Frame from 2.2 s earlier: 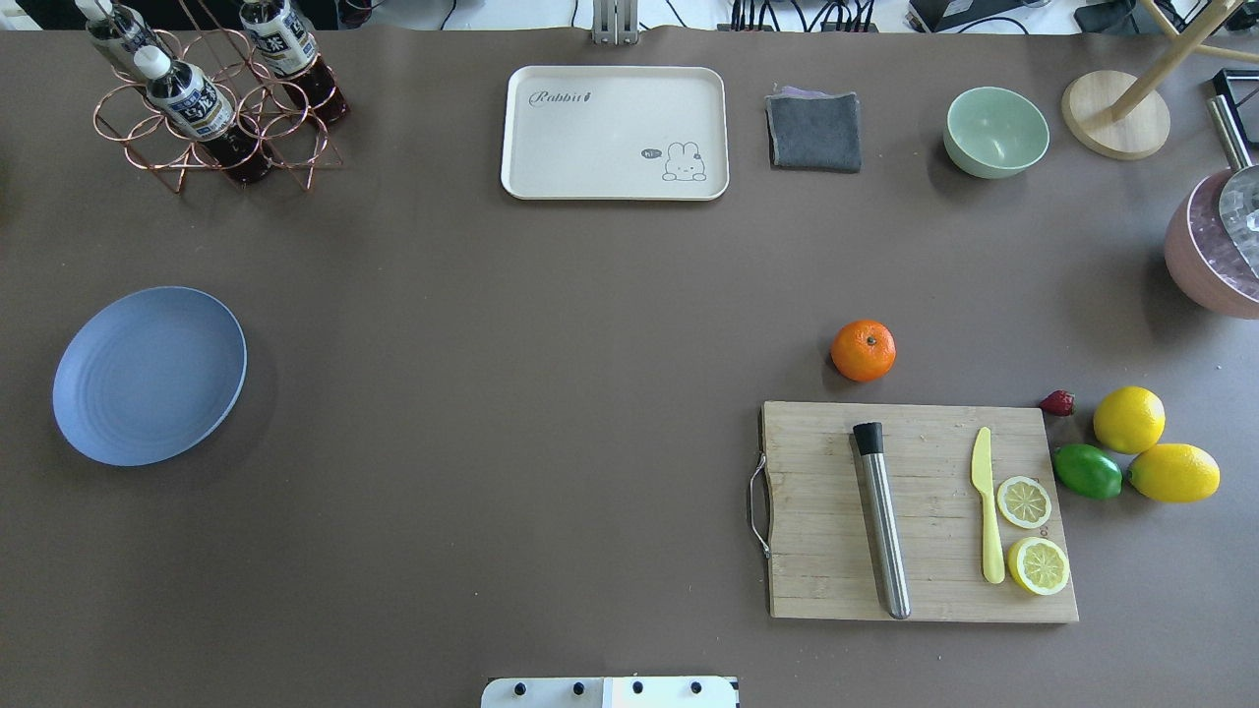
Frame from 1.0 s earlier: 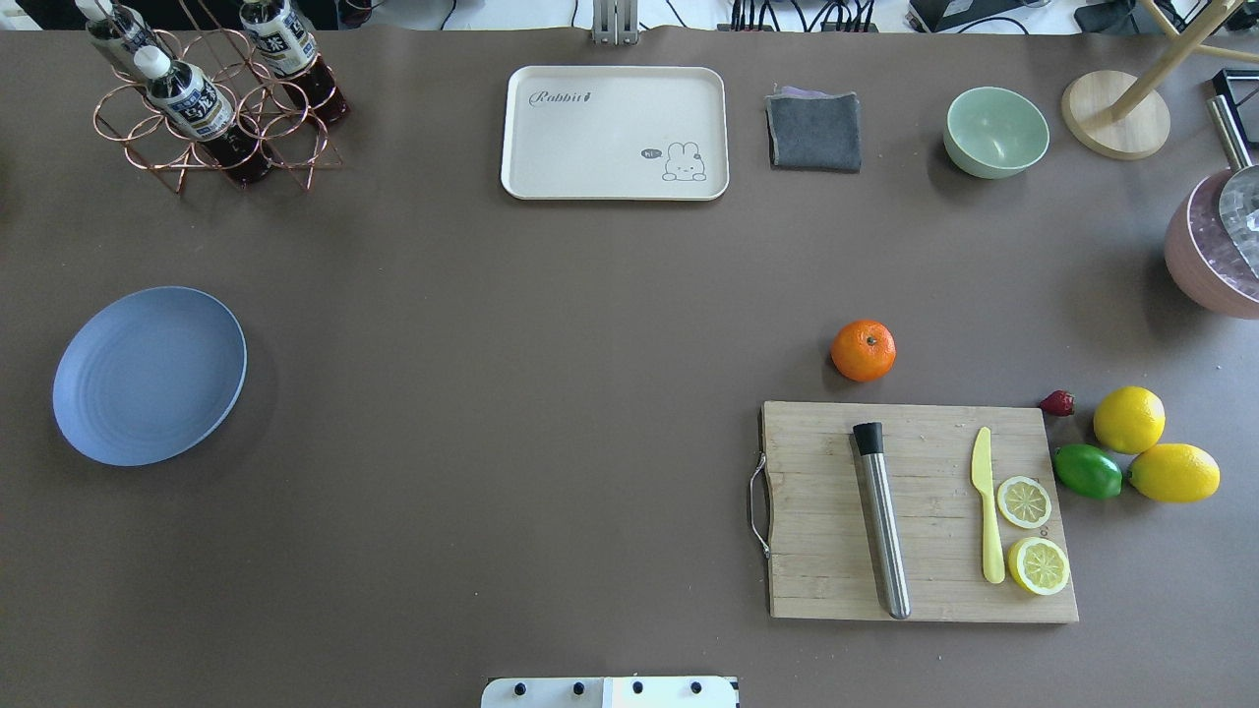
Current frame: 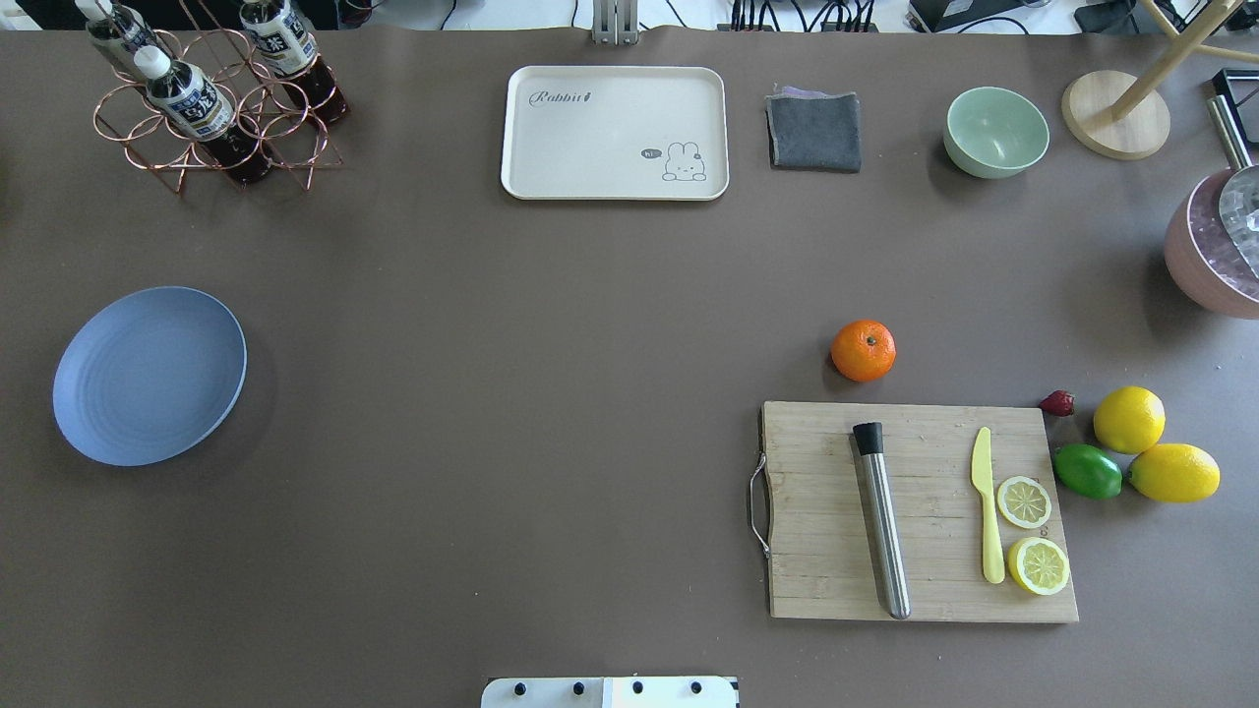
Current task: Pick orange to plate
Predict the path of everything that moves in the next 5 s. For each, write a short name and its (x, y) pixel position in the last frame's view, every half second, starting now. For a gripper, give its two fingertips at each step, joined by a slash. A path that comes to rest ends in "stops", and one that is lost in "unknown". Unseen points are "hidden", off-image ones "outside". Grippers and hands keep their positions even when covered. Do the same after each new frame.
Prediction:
robot's left gripper: outside outside outside outside outside outside outside outside outside/(30, 240) (51, 297)/(98, 310) (63, 336)/(110, 347)
robot's right gripper: outside outside outside outside outside outside outside outside (1232, 230)/outside (1159, 224)/(1231, 230) (1116, 219)/(1187, 226)

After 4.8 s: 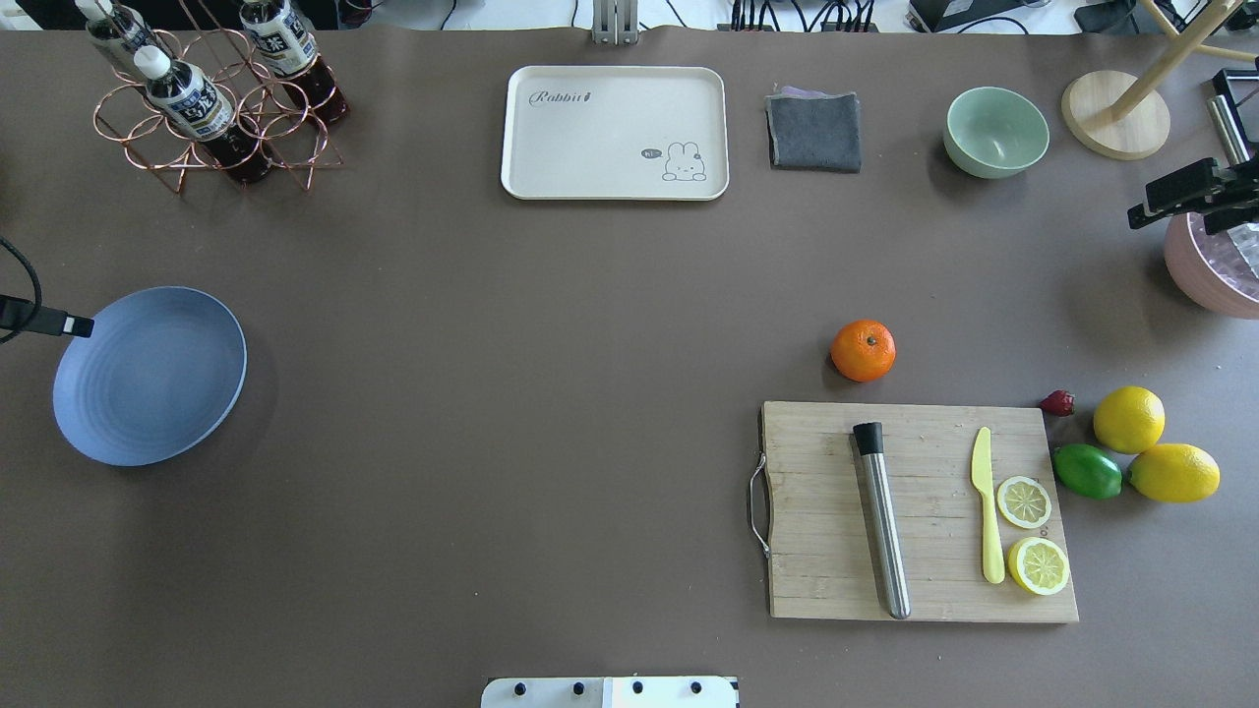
blue plate: (149, 376) (149, 376) (180, 363) (214, 349) (249, 335) (407, 321) (558, 344) (605, 396) (606, 410) stops
robot's left gripper: (56, 319)/(103, 330) (74, 349)/(119, 361) (105, 370)/(114, 373) (110, 371)/(111, 371) (184, 328)/(185, 328) (327, 302)/(329, 302) (475, 348)/(478, 347) (517, 399)/(520, 399) (518, 412)/(523, 412) (485, 397)/(542, 390) (469, 371)/(537, 360)
robot's right gripper: (1135, 222)/(1207, 228) (1105, 217)/(1177, 223) (1097, 214)/(1169, 220) (1094, 213)/(1166, 218) (1043, 214)/(1115, 222) (954, 223)/(1027, 235) (915, 244)/(988, 255) (882, 279)/(955, 285) (869, 294)/(942, 299) (856, 304)/(929, 307) (838, 325)/(910, 327)

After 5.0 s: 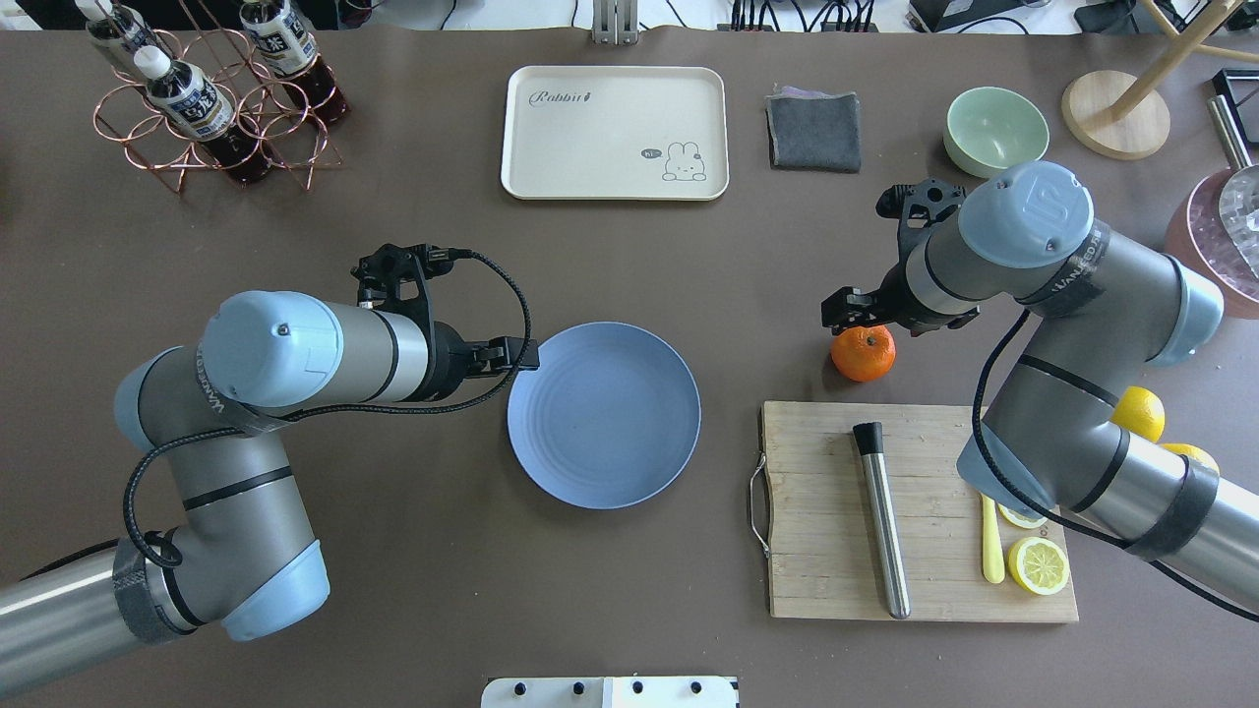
orange: (862, 350) (862, 350) (860, 349) (827, 328) (733, 356) (664, 406) (633, 415) (614, 415) stops
robot's left gripper: (469, 370)/(537, 360) (469, 369)/(537, 359) (471, 370)/(539, 359) (442, 338)/(510, 335) (346, 269)/(415, 276) (273, 229)/(343, 239) (239, 236)/(310, 242) (210, 237)/(280, 245) (191, 237)/(261, 246) (133, 243)/(202, 257) outside/(4, 263)
robot's right gripper: (837, 327)/(909, 328) (828, 344)/(899, 346) (829, 349)/(886, 350) (796, 325)/(856, 327) (703, 346)/(767, 352) (627, 401)/(690, 406) (604, 408)/(665, 412) (585, 410)/(645, 414) (569, 409)/(641, 415) (581, 372)/(661, 382) (722, 285)/(809, 293)

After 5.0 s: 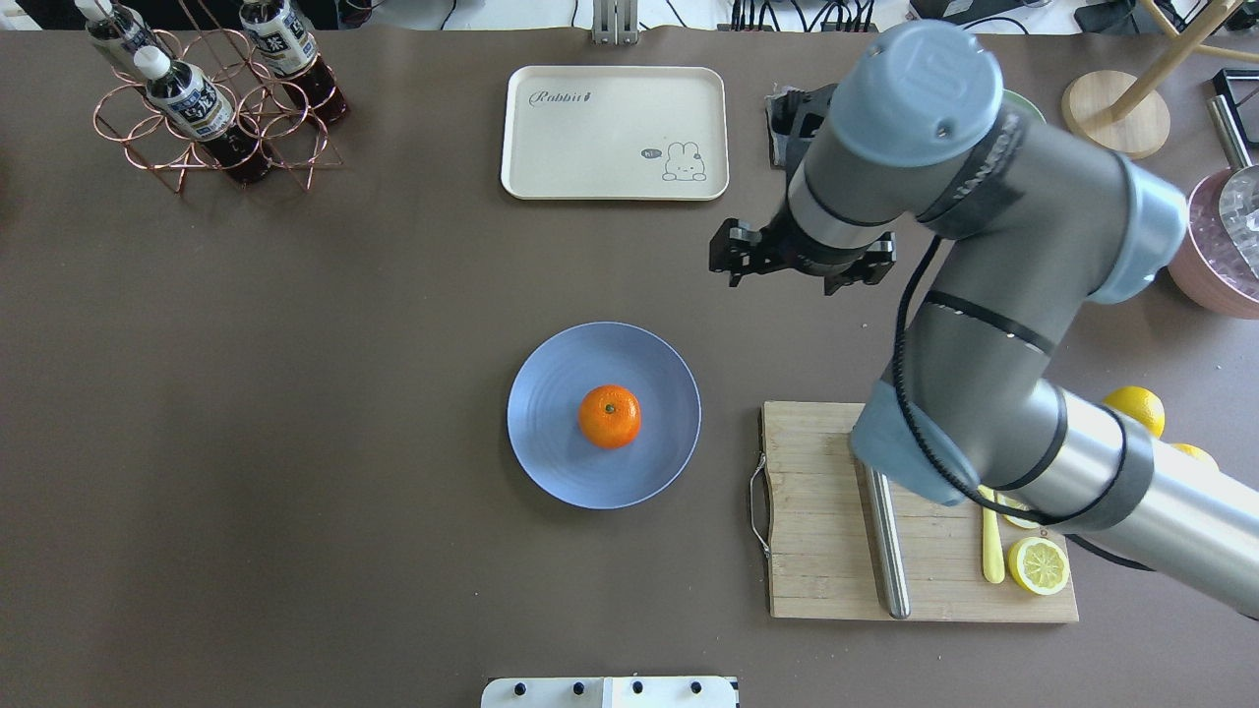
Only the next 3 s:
robot's right gripper: (736, 280)/(823, 288) (1006, 233)/(1094, 228) outside outside outside stops

